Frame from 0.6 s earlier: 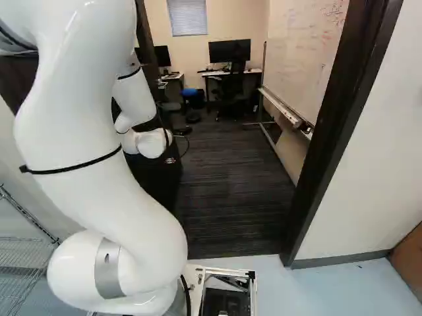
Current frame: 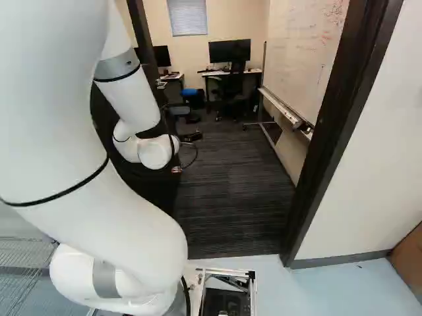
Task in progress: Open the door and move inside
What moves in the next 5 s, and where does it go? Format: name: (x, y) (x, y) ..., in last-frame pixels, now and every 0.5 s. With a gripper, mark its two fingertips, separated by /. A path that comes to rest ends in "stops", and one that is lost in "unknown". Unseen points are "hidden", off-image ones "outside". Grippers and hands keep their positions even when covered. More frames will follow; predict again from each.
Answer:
black robot gripper: (150, 132)/(198, 132) (152, 139)/(203, 138) (153, 145)/(208, 144) (154, 149)/(210, 148) stops

